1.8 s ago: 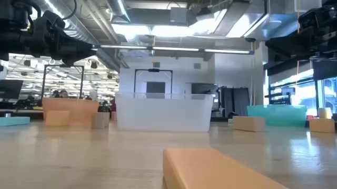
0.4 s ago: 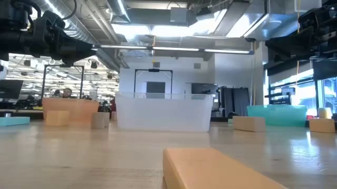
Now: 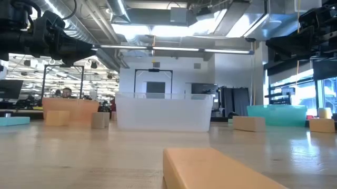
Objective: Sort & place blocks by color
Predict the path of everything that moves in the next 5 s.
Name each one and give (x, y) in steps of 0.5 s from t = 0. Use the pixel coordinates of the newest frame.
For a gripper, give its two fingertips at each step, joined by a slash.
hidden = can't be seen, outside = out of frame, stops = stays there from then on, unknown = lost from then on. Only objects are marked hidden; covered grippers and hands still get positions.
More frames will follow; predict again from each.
robot's right gripper: (269, 42)/(265, 44) (269, 42)/(265, 44) (269, 34)/(268, 35) (269, 35)/(269, 35) (256, 36)/(257, 38) (252, 49)/(258, 56) (245, 70)/(257, 76) (237, 91)/(249, 95) (240, 110)/(251, 112) (236, 130)/(245, 130) (239, 131)/(245, 130)

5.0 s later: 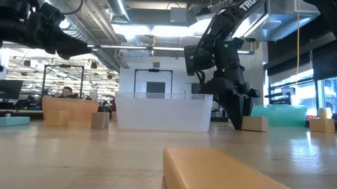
tan wooden block: (252, 123) (243, 93) (256, 85) (271, 85) (273, 101) hidden hidden hidden hidden hidden hidden
robot's left gripper: (91, 50)/(87, 46) (96, 50)/(94, 43) (108, 43)/(106, 36) (113, 49)/(113, 43) (118, 44)/(118, 38) stops
robot's right gripper: (239, 131)/(245, 130) (232, 96)/(237, 96) (243, 70)/(249, 68) (266, 91)/(271, 89) (270, 109)/(276, 107) (267, 111)/(275, 109) (239, 76)/(246, 76) (225, 54)/(230, 59) (201, 80)/(209, 85) (199, 106)/(209, 109) (198, 116)/(208, 117)

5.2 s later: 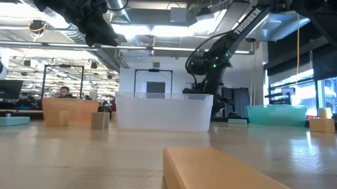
teal block: hidden hidden hidden (190, 85) (186, 106) (182, 123) stops
robot's left gripper: (118, 44)/(118, 38) (118, 44)/(118, 38) (117, 45)/(117, 38) (118, 45)/(117, 39) (116, 46)/(116, 41) (116, 46)/(116, 41) (115, 49)/(116, 44) (115, 47)/(119, 42) (121, 62)/(126, 60) (120, 87)/(126, 86) (118, 103)/(120, 103)
robot's right gripper: (198, 120)/(208, 121) (201, 123)/(206, 124) (198, 88)/(202, 91) (184, 73)/(183, 79) (180, 91)/(179, 98) (179, 87)/(178, 97) (163, 68)/(169, 73) (181, 78)/(187, 81) (196, 83)/(201, 85) (199, 83)/(203, 85) (199, 84)/(203, 85)

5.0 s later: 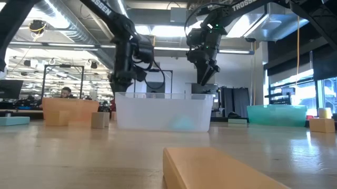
tan wooden block: (119, 116) (119, 116) (118, 116) (113, 113) (104, 94) (84, 88) hidden hidden hidden hidden hidden
robot's left gripper: (118, 103)/(120, 103) (119, 111)/(120, 112) (118, 116)/(118, 117) (116, 115)/(116, 115) (114, 93)/(114, 93) (86, 85)/(87, 86) (78, 97)/(81, 98) (79, 102)/(81, 102) (82, 102)/(84, 103) (81, 95)/(85, 95) (96, 66)/(100, 64)

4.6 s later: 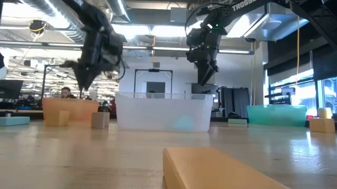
tan wooden block: (100, 120) (100, 120) (100, 120) (100, 120) (100, 120) (100, 120) (100, 120) (100, 120) (99, 120) (96, 120) (94, 111)
robot's left gripper: (83, 88)/(87, 88) (98, 64)/(100, 62) (93, 52)/(97, 48) (87, 50)/(92, 47) (87, 51)/(94, 48) (80, 61)/(96, 57) (91, 90)/(108, 84) (83, 100)/(101, 95) (85, 121)/(104, 117) (84, 128)/(103, 125) (86, 128)/(92, 127)
robot's right gripper: (200, 84)/(203, 86) (202, 83)/(203, 85) (209, 75)/(207, 80) (204, 75)/(202, 80) (191, 75)/(189, 78) (183, 73)/(181, 75) (182, 73)/(181, 75) (180, 57)/(177, 62) (183, 53)/(178, 60) stops

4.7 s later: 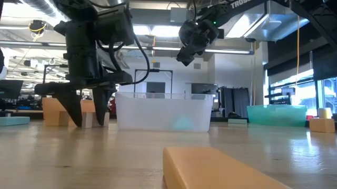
tan wooden block: (95, 120) (93, 105) (91, 90) (88, 75) (86, 81) (83, 82) (83, 82) hidden hidden hidden hidden
robot's left gripper: (83, 129)/(100, 126) (96, 118)/(102, 118) (95, 80)/(99, 81) (79, 76)/(82, 78) (80, 84)/(83, 85) (78, 85)/(82, 87) (78, 86)/(82, 87) (77, 85)/(82, 87) (84, 87)/(89, 87) (79, 77)/(79, 74) (65, 69)/(64, 66)
robot's right gripper: (183, 53)/(178, 59) (184, 53)/(178, 59) (187, 61)/(182, 66) (187, 62)/(183, 66) (186, 62)/(182, 65) (185, 62)/(182, 65) (185, 62)/(182, 65) (185, 62)/(182, 65) (184, 60)/(180, 64) (190, 63)/(186, 67) (195, 71)/(196, 76)

